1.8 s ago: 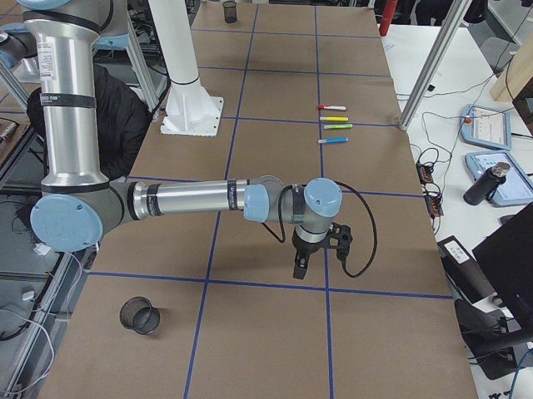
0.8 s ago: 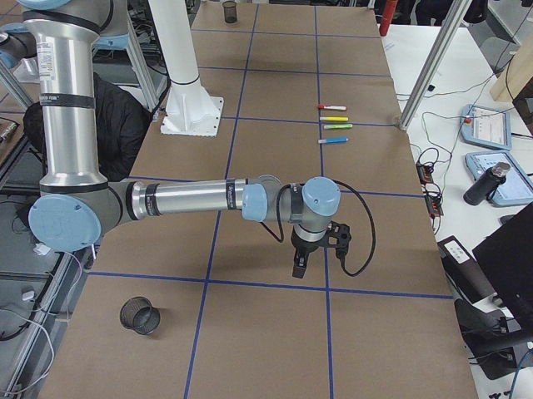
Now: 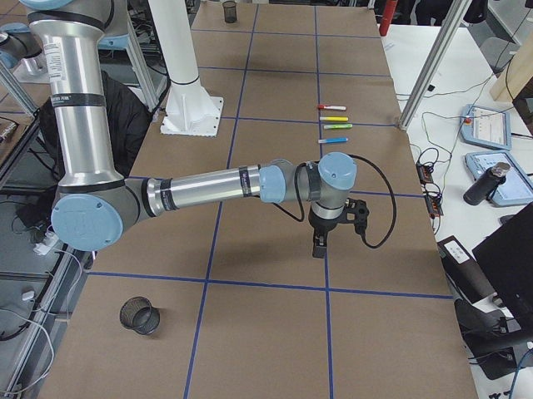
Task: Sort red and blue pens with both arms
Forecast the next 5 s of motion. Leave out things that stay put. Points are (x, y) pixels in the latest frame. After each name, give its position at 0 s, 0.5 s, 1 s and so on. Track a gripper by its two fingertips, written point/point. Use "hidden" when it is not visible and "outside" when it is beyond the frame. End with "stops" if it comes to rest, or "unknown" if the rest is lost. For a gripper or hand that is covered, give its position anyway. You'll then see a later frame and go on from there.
red and white pen: (331, 107) (331, 107) (331, 107) (331, 107) hidden hidden hidden hidden hidden hidden (341, 72)
robot's left gripper: outside/(297, 2) (316, 7)/(313, 14) (328, 34)/(326, 42) (332, 69)/(331, 78) (333, 87)/(332, 97) (330, 97)/(329, 107) (329, 102)/(328, 111) (327, 106)/(326, 112) (325, 108)/(325, 113) (329, 104)/(329, 106) (334, 78)/(335, 80)
robot's right gripper: (317, 229)/(315, 255) (330, 199)/(334, 222) (332, 175)/(341, 195) (332, 168)/(338, 188) (331, 164)/(338, 184) (335, 157)/(341, 176) (337, 153)/(343, 171) (337, 152)/(343, 170) (337, 152)/(343, 171) (337, 152)/(343, 170) (343, 137)/(348, 154)

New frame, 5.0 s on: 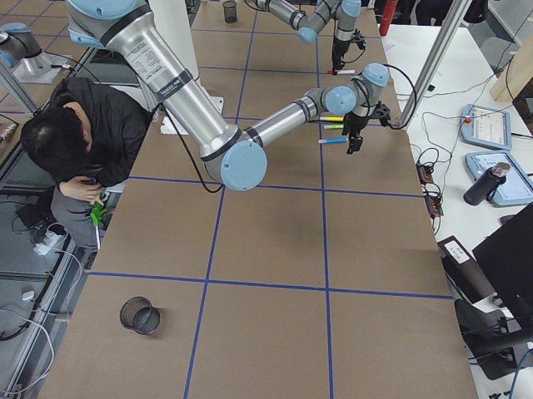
blue pen: (333, 140) (333, 140) (333, 140) (333, 140) (333, 140) (333, 140) (333, 140) (337, 137) (341, 135) (346, 142) (348, 153)
red and white pen: (341, 72) (338, 48) (334, 38) (331, 37) (330, 36) (329, 36) (328, 36) (329, 33) (329, 31) hidden hidden
robot's left gripper: (334, 75)/(335, 77) (330, 48)/(331, 49) (328, 42)/(329, 43) (323, 40)/(324, 42) (321, 40)/(322, 41) (321, 40)/(322, 42) (321, 40)/(322, 42) (321, 40)/(321, 42) (320, 34)/(321, 35) (315, 15)/(315, 17) outside
robot's right gripper: (344, 136)/(349, 153) (343, 130)/(346, 146) (330, 129)/(333, 142) (328, 130)/(331, 142) (327, 134)/(330, 145) (327, 138)/(329, 148) (327, 140)/(329, 148) (328, 142)/(329, 145) (335, 135)/(335, 138) (339, 144)/(339, 147) (344, 151)/(344, 154)

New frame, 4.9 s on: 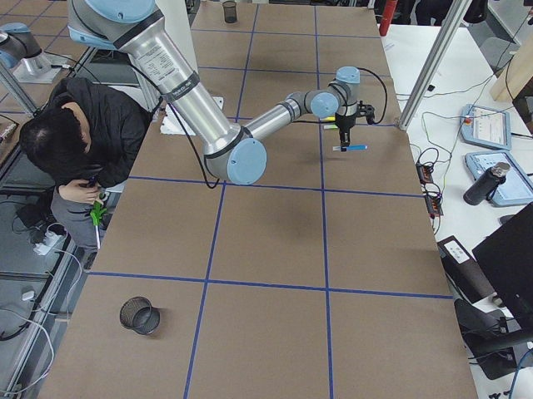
blue pen: (350, 148) (339, 175) (328, 201) (314, 224) (288, 239) (268, 248) (256, 248) (254, 248) (251, 250) (230, 261) (209, 272)
robot's left gripper: (301, 1)/(301, 3) outside outside outside outside outside outside outside outside outside outside
robot's right gripper: (343, 149)/(344, 152) (342, 168)/(343, 170) (333, 207)/(336, 209) (304, 222)/(307, 225) (279, 238)/(281, 242) (257, 247)/(258, 252) (249, 246)/(250, 251) (248, 246)/(249, 251) (247, 248)/(248, 253) (233, 257)/(234, 262) (207, 270)/(207, 276)

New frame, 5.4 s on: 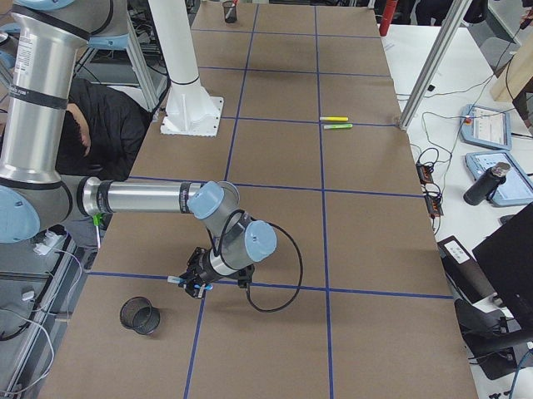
blue pen: (190, 283) (167, 289) (145, 295) (127, 299) (122, 295) hidden hidden (137, 314) stops
robot's right gripper: (182, 279)/(181, 285) (152, 287)/(151, 293) (133, 299)/(131, 305) (122, 293)/(119, 299) (118, 291)/(115, 297) (118, 291)/(115, 297) (126, 282)/(111, 310) (160, 279)/(144, 310) (224, 269)/(213, 299) (279, 268)/(272, 297) (311, 264)/(307, 294)

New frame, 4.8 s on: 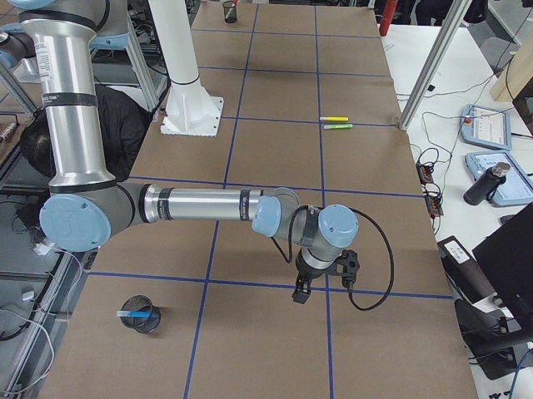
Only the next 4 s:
robot's left gripper: outside outside outside outside/(297, 4) stops
robot's right gripper: (299, 267)/(294, 296) (319, 258)/(315, 288) (325, 245)/(321, 273) (326, 242)/(322, 270) stops

